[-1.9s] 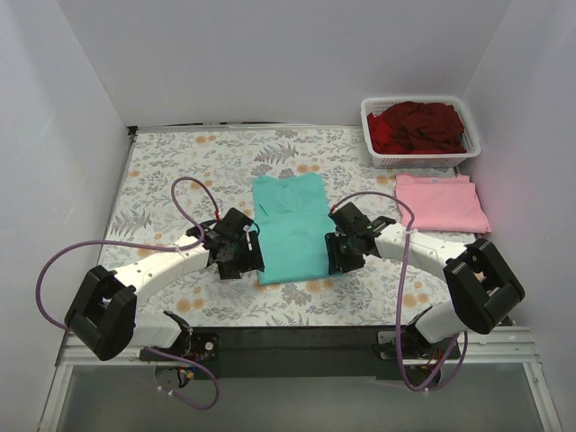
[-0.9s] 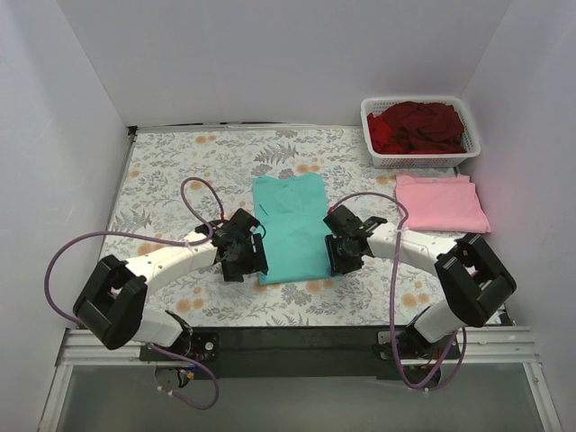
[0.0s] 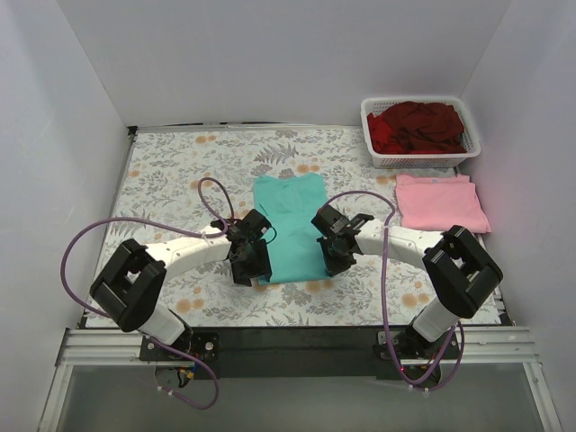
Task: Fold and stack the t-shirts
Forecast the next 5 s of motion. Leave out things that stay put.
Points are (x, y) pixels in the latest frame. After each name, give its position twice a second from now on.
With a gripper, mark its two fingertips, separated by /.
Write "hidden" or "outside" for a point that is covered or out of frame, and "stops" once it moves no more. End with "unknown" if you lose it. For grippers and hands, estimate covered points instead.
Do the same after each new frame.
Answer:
teal t-shirt: (292, 229) (292, 229) (292, 229) (292, 258) (292, 279) (290, 259) (285, 238) (282, 228) (287, 263) (289, 265) (291, 239)
robot's left gripper: (251, 284)/(268, 280) (259, 284)/(266, 282) (262, 283)/(264, 283) (258, 328)/(260, 328) (266, 320)/(268, 320) (264, 280)/(265, 279) (254, 235)/(256, 234) (251, 246)/(253, 245) (248, 314)/(249, 313) (252, 271)/(254, 270) (255, 223)/(256, 222)
robot's right gripper: (332, 274)/(332, 274) (332, 274)/(332, 274) (331, 274)/(331, 274) (335, 318)/(335, 318) (330, 302)/(330, 302) (332, 265)/(332, 265) (312, 214)/(312, 214) (322, 236)/(322, 236) (339, 306)/(339, 306) (329, 266)/(329, 266) (322, 216)/(322, 216)

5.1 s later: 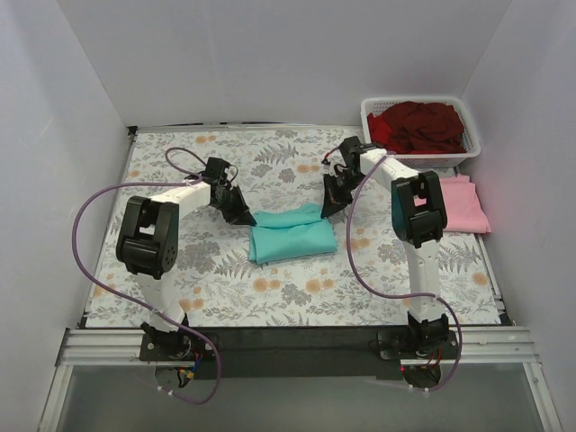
robot's left gripper: (254, 223)/(256, 222) (249, 219)/(254, 216) (265, 218)/(272, 216) (263, 213)/(265, 212) (259, 207)/(263, 205) (283, 232)/(288, 229) (267, 237)/(269, 234) (266, 229)/(269, 226) (270, 250)/(272, 247) (270, 220)/(272, 217) (262, 219)/(265, 216)
robot's right gripper: (322, 217)/(322, 217) (322, 207)/(324, 207) (318, 209)/(323, 209) (307, 211)/(311, 211) (310, 196)/(313, 197) (300, 229)/(303, 230) (305, 230)/(308, 232) (299, 215)/(300, 217) (284, 243)/(287, 245) (296, 197)/(298, 199) (306, 203)/(309, 206)

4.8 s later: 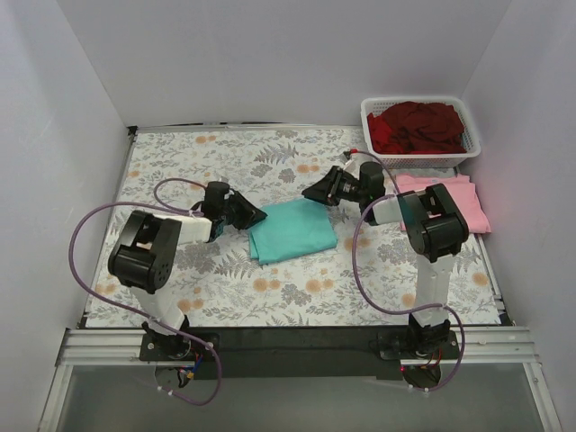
teal t-shirt: (290, 230) (287, 229) (287, 230) (286, 230) (284, 231) (282, 233) (284, 234) (287, 234) (293, 231) (325, 215) (377, 196)
robot's left gripper: (265, 217)/(267, 214) (258, 218)/(261, 214) (294, 210)/(308, 210) (317, 238)/(334, 249) (321, 239)/(329, 246) (315, 248)/(316, 249) (316, 244)/(318, 245) (317, 246)/(319, 247) (313, 240)/(325, 246) (230, 193)/(256, 193) (199, 205)/(226, 200)
robot's right gripper: (302, 192)/(304, 194) (311, 204)/(314, 207) (344, 204)/(354, 206) (369, 220)/(395, 226) (367, 240)/(393, 248) (356, 238)/(379, 247) (331, 229)/(345, 241) (308, 227)/(318, 237) (312, 239)/(312, 239) (358, 217)/(358, 217) (411, 191)/(411, 191)

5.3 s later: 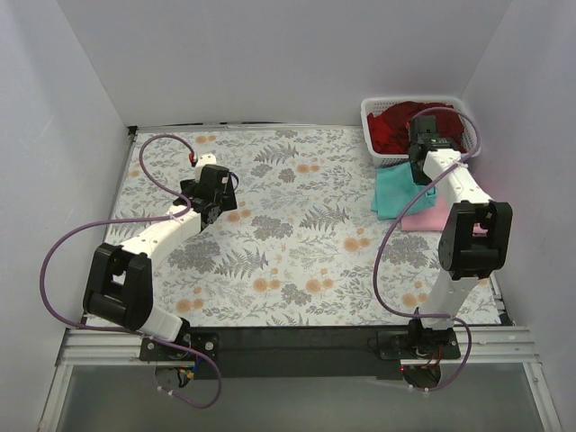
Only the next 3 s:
teal t-shirt: (405, 190) (425, 188) (433, 189) (438, 191) stops
robot's left gripper: (198, 205)/(225, 200) (200, 206)/(227, 200) (200, 206)/(227, 200) (201, 206)/(227, 200) (195, 203)/(223, 193) (177, 223)/(202, 209) (176, 235)/(204, 219)
robot's right gripper: (431, 183)/(431, 183) (455, 186)/(455, 186) (462, 188)/(478, 185) (471, 176)/(498, 180) (450, 191)/(486, 204) (442, 226)/(480, 236) (437, 225)/(475, 235)

